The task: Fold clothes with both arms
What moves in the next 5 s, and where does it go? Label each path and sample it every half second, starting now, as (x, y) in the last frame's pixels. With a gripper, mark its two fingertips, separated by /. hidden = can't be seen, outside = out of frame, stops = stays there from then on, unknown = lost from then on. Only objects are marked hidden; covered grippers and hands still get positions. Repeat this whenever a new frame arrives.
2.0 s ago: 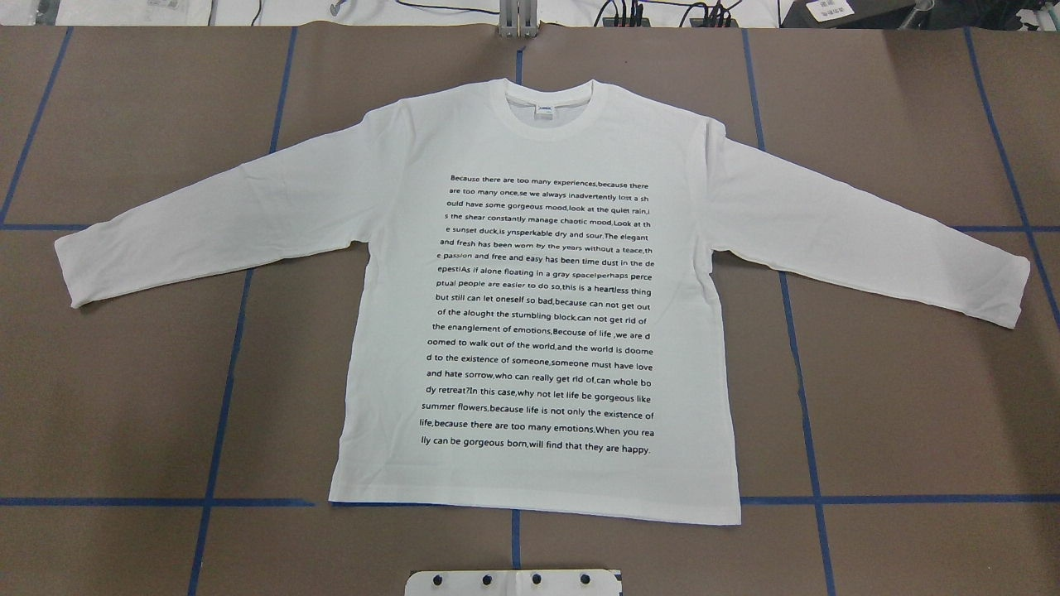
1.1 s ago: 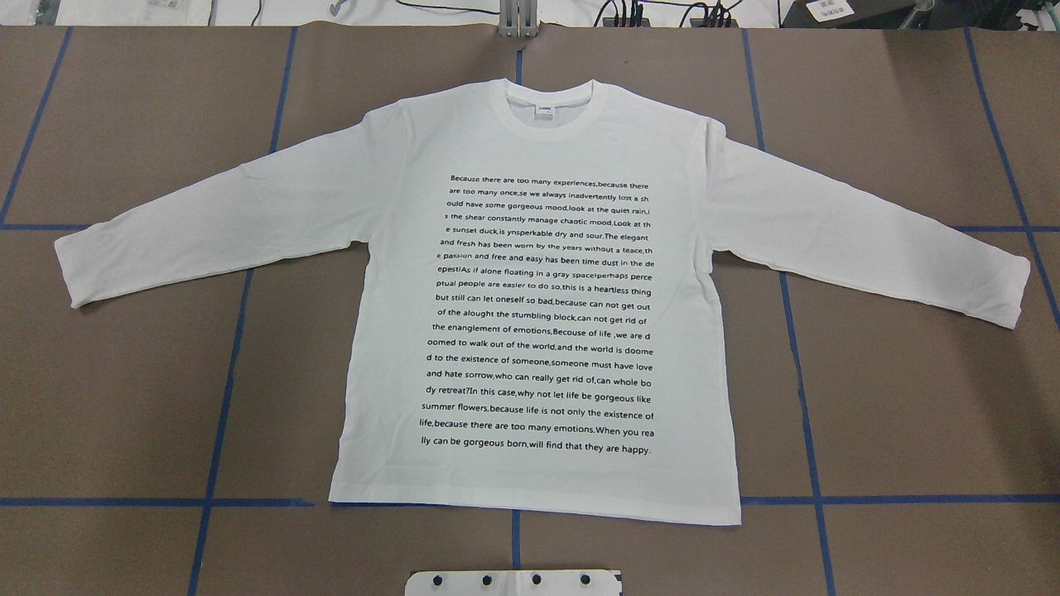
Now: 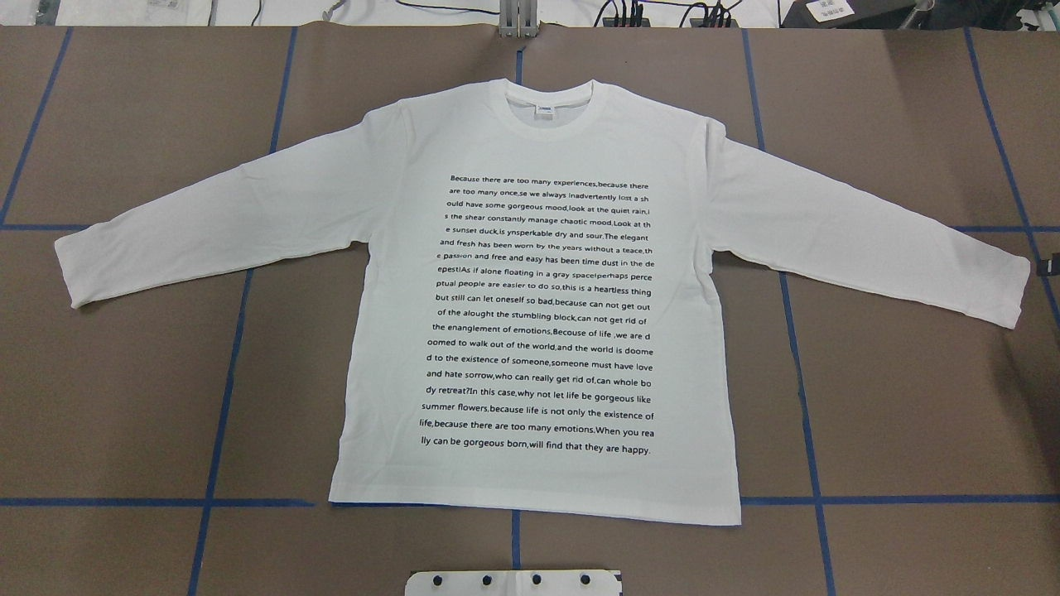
white printed long-sleeve shirt: (540, 288) (540, 288) (540, 288) (540, 287) (540, 287) (538, 286) (523, 286) (508, 285) (494, 286) stops
robot's right gripper: (1039, 268)/outside (1001, 281)/(1039, 285) (997, 290)/(1026, 292) (1001, 301)/(1025, 303) (1006, 306)/(1012, 307) (995, 280)/(996, 280) (910, 160)/(910, 160) (712, 75)/(712, 75) (447, 95)/(447, 95) (344, 158)/(370, 158) (351, 141)/(420, 145)

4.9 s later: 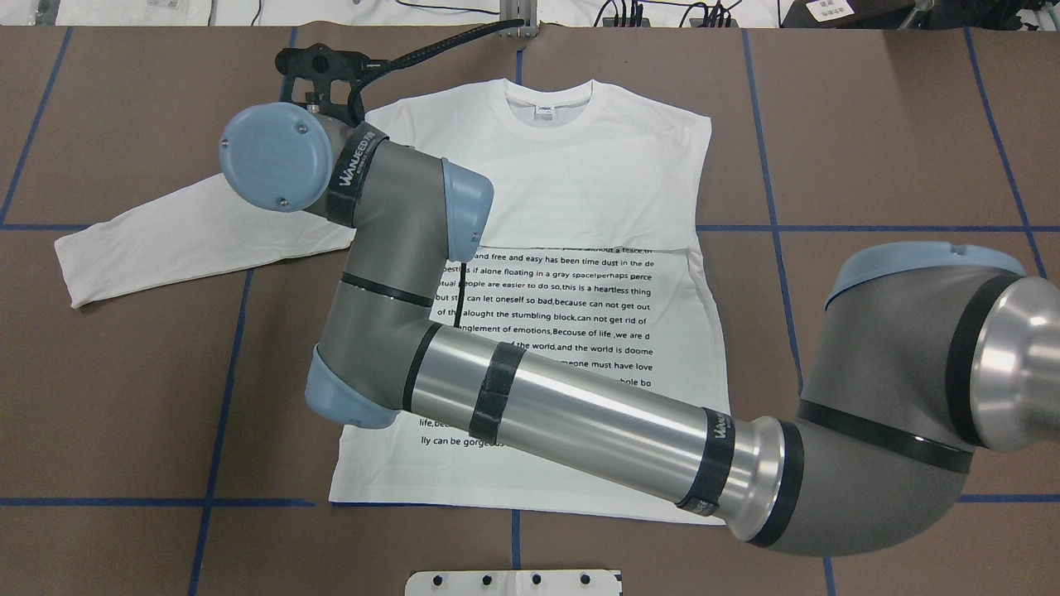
white printed long-sleeve shirt: (489, 290) (489, 291) (489, 291) (489, 291) (489, 291) (489, 291) (489, 291) (490, 291) (499, 291) (515, 292) (529, 298)
robot's left gripper: outside outside outside/(14, 234) (14, 247)/(58, 283) (42, 267)/(78, 300) (57, 279)/(86, 307) (65, 285)/(85, 304) (83, 287)/(83, 287) (96, 226)/(96, 226) (208, 101)/(208, 101) (446, 135)/(446, 135)
robot's right gripper: (333, 153)/(394, 155) (476, 116)/(545, 121) (711, 138)/(780, 130) (851, 180)/(919, 164) (864, 184)/(932, 167) (865, 184)/(934, 167) (865, 185)/(934, 168) (865, 185)/(934, 168) (866, 184)/(935, 168) (871, 181)/(940, 166) (882, 177)/(951, 164)

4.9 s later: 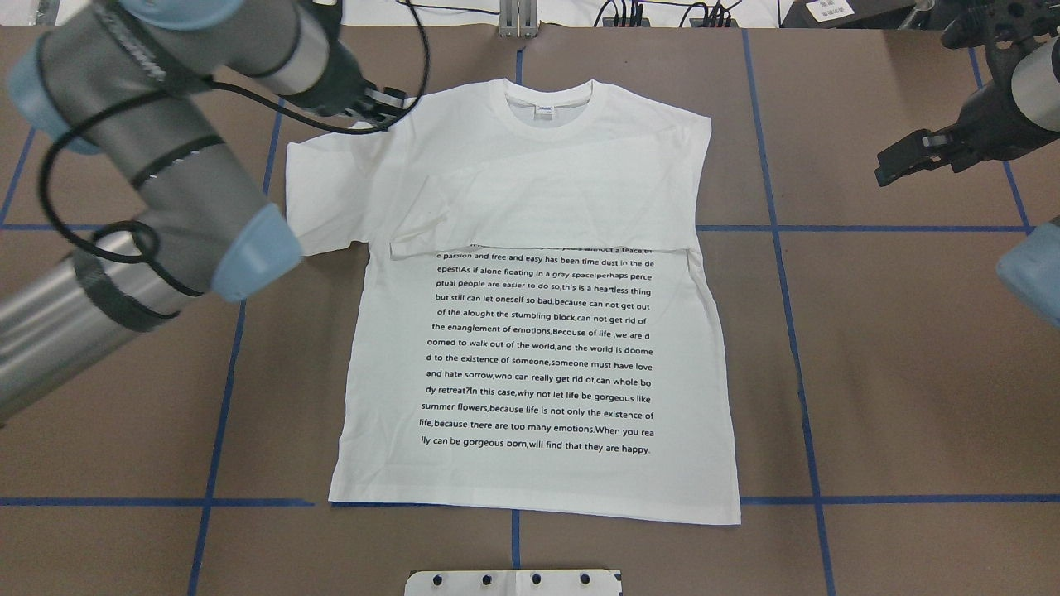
robot's left gripper: (379, 119)/(379, 119) (601, 182)/(601, 182) (644, 229)/(647, 229) (571, 245)/(613, 256) (422, 289)/(480, 311) (330, 383)/(389, 402) (309, 472)/(369, 488) (324, 493)/(360, 501) (331, 501)/(331, 501) (335, 501)/(354, 505) (328, 488)/(361, 495)
robot's right gripper: (879, 179)/(949, 166) (888, 173)/(958, 161) (889, 168)/(960, 159) (855, 179)/(923, 180) (785, 303)/(853, 311) (755, 448)/(825, 456) (747, 486)/(818, 492) stops

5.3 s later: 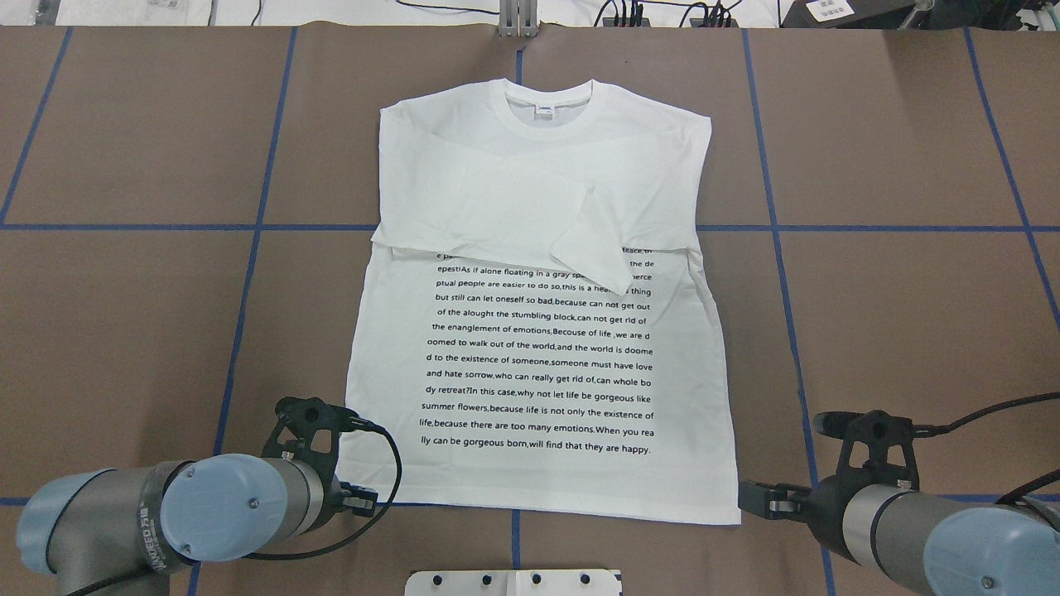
white printed long-sleeve shirt: (538, 308) (538, 308) (538, 308) (540, 308) (540, 308) (540, 308) (540, 307) (538, 299) (530, 286) (521, 272) (526, 259)
robot's left gripper: (326, 485)/(359, 492) (331, 488)/(354, 493) (350, 488)/(350, 488) (366, 484)/(367, 484) (371, 483)/(371, 484) (371, 483)/(371, 483) (371, 483)/(372, 483) (359, 492)/(359, 492) (295, 480)/(296, 480) (292, 274)/(292, 274) (340, 169)/(341, 169)
robot's right gripper: (746, 489)/(816, 495) (746, 489)/(816, 495) (746, 491)/(815, 496) (729, 505)/(792, 507) (713, 516)/(754, 516) (708, 515)/(744, 515) (723, 509)/(725, 509) (747, 498)/(749, 498) (799, 487)/(802, 487) (763, 317)/(766, 318) (755, 171)/(758, 171)

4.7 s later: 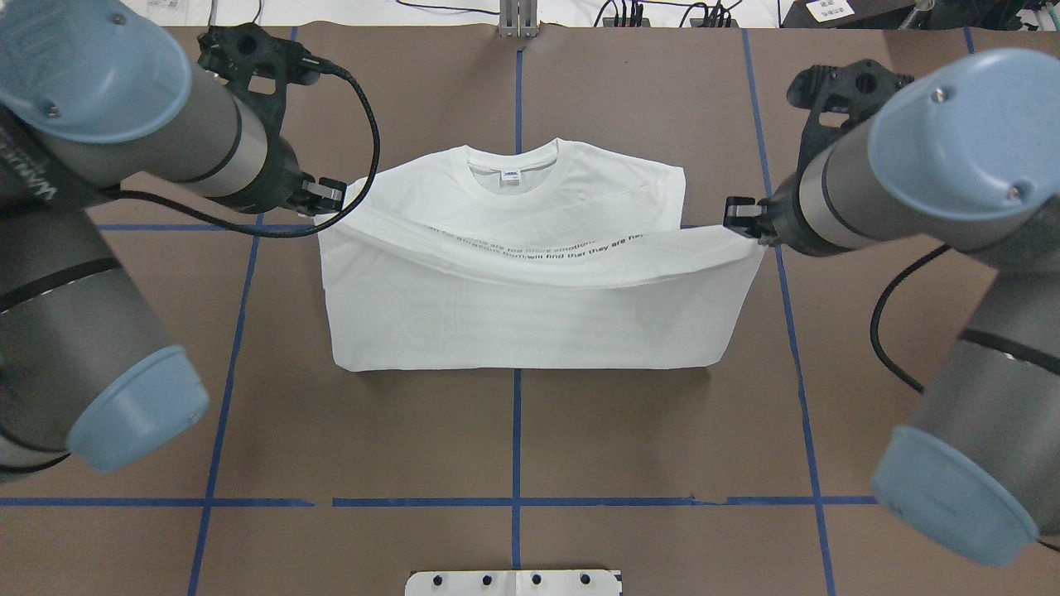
white printed long-sleeve shirt: (527, 263) (525, 255) (520, 247) (518, 248) (517, 248) (517, 248) (517, 248) (511, 248) (484, 239) (430, 202) (423, 190)
robot's left gripper: (311, 208)/(312, 208) (355, 151)/(356, 151) (342, 133)/(342, 133) (330, 134)/(348, 139) (297, 205)/(355, 223) (325, 305)/(381, 319) (334, 315)/(380, 326) (354, 318)/(360, 319) (311, 261)/(317, 263) (282, 121)/(287, 123) (288, 68)/(317, 82)
robot's right gripper: (762, 238)/(764, 238) (731, 141)/(733, 141) (688, 128)/(689, 128) (677, 132)/(693, 134) (652, 126)/(712, 133) (651, 126)/(714, 133) (649, 125)/(712, 132) (647, 124)/(710, 130) (644, 122)/(708, 129) (635, 129)/(699, 135) (589, 156)/(649, 168)

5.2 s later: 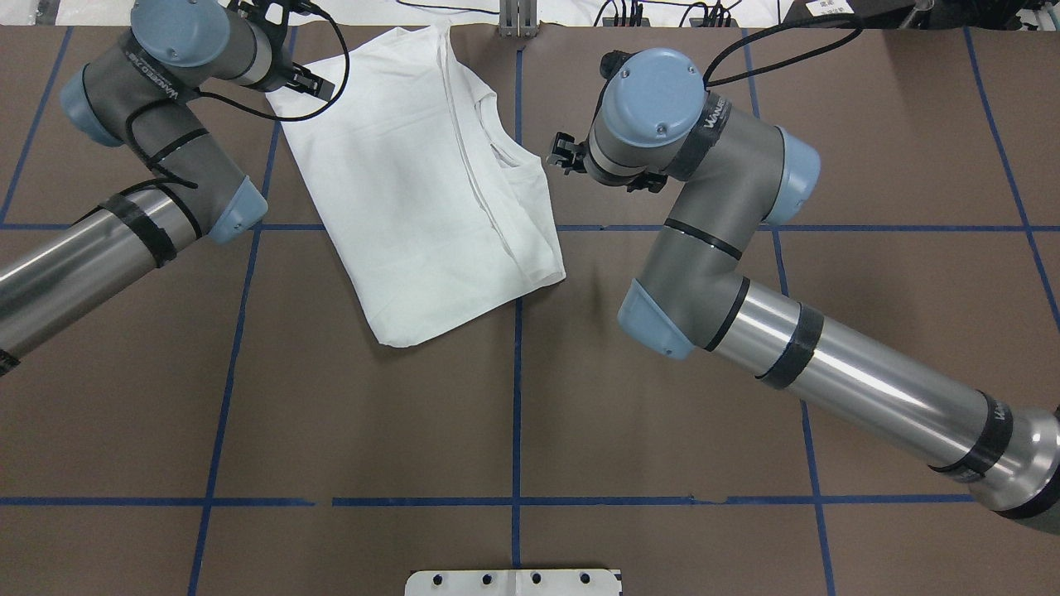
robot's left gripper: (281, 70)/(321, 90) (261, 79)/(313, 104) (257, 82)/(309, 107) (256, 82)/(309, 107) (256, 82)/(309, 107) (256, 82)/(309, 107) (263, 83)/(316, 105) (306, 194)/(360, 196) (348, 339)/(400, 326) (379, 342)/(415, 331) (372, 325)/(401, 315)
robot's right gripper: (568, 169)/(626, 185) (522, 210)/(573, 228) (524, 241)/(564, 253) (528, 253)/(568, 263) (534, 257)/(567, 265) (550, 262)/(555, 263) (543, 253)/(547, 254) stops

